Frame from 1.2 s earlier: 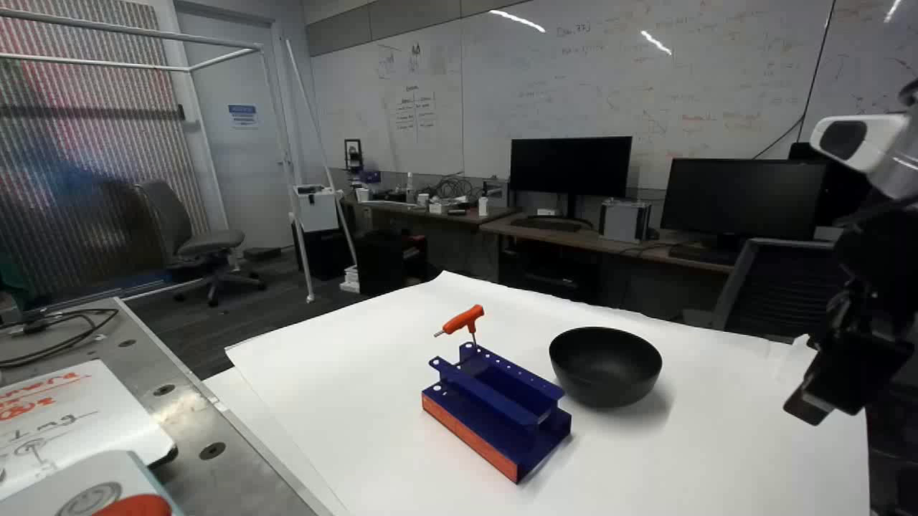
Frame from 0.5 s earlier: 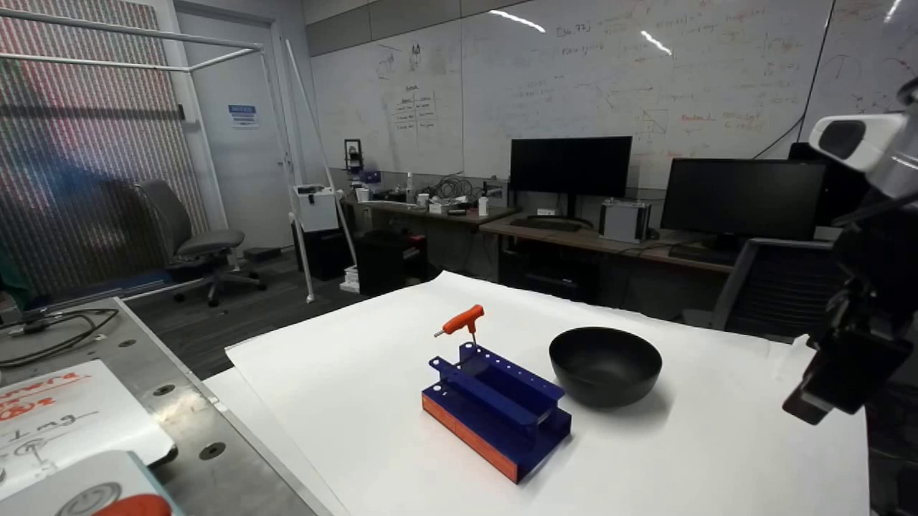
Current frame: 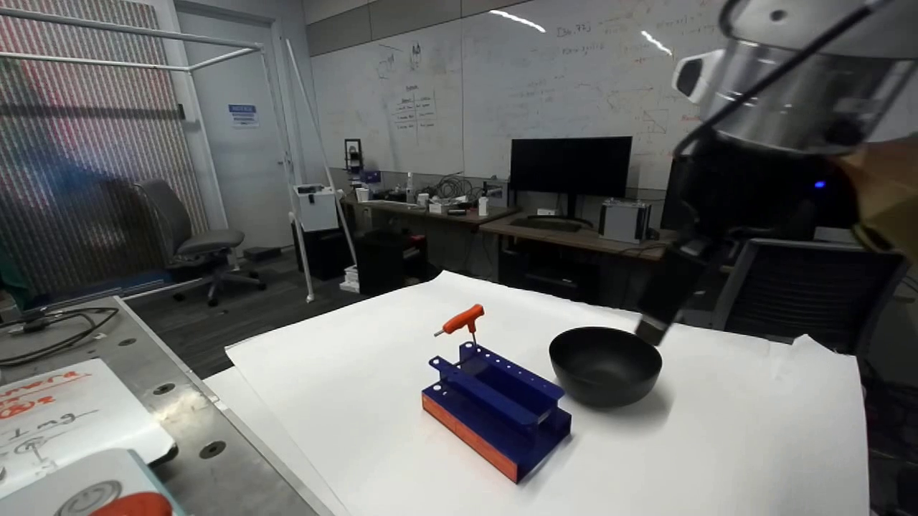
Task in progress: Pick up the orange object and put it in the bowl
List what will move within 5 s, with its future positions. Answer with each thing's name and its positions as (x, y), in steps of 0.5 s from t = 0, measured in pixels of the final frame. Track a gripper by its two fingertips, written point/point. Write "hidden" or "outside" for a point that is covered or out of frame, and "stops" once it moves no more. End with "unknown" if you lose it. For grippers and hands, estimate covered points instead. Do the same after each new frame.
orange T-handle hex key: (465, 325) (465, 325) (465, 325) (465, 325) (465, 325) (465, 325) (463, 324) (460, 321) (458, 318) (466, 289) (508, 249)
gripper: (685, 290)/(647, 337) (585, 283)/(519, 305) (521, 324)/(449, 325) (485, 314)/(424, 297) (476, 299)/(427, 271) (483, 308)/(438, 280) (483, 310)/(445, 283) (475, 323)/(449, 304) (469, 321)/(460, 315) (474, 293)/(464, 288) (523, 239)/(513, 236)

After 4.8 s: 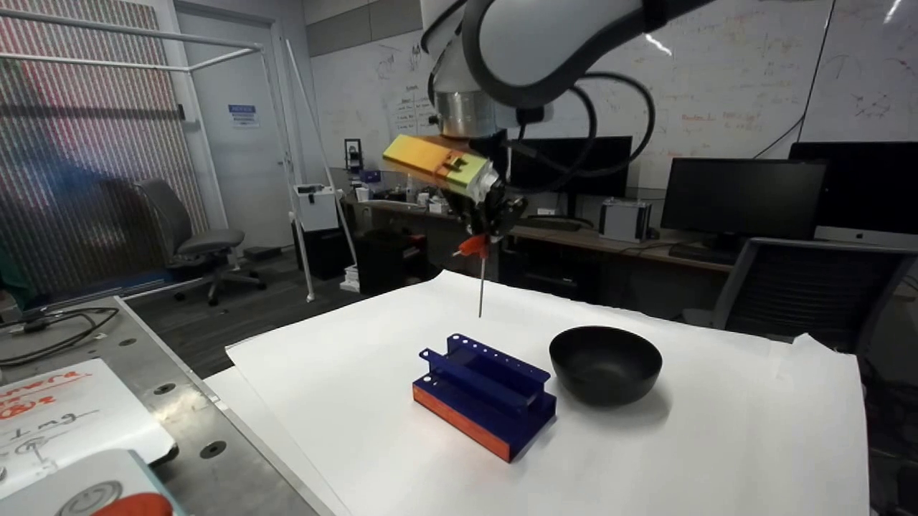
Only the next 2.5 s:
orange T-handle hex key: (476, 255) (542, 271) (569, 313) (564, 340) (560, 360) (558, 360)
gripper: (493, 252)/(482, 248) (558, 260)/(548, 258) (595, 311)/(585, 311) (605, 331)/(586, 333) (605, 324)/(560, 333) (580, 300)/(528, 307)

